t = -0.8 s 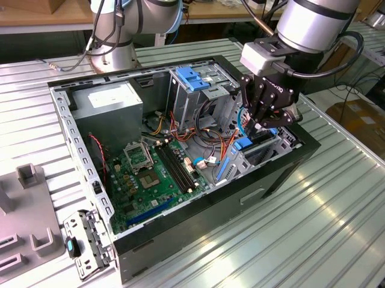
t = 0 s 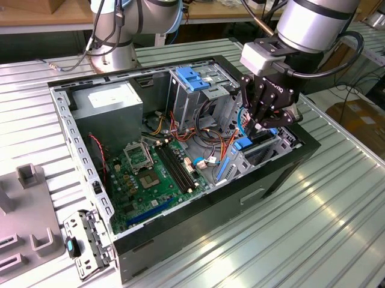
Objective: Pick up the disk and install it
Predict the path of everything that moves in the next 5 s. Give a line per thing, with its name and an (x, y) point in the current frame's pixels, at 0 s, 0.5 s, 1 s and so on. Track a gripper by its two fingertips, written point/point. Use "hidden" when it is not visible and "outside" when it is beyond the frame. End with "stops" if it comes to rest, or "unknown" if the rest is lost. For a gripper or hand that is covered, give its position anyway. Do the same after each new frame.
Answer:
multicolored power cable: (246, 123) (246, 123) (248, 121) (250, 117) (252, 115) (255, 113) (257, 112) stops
gripper: (252, 132)/(252, 132) (252, 132)/(252, 132) (252, 131)/(252, 132) (260, 128)/(260, 129) (265, 127)/(265, 127) (271, 124)/(271, 124) (276, 121)/(277, 122) (279, 118)/(279, 118) stops

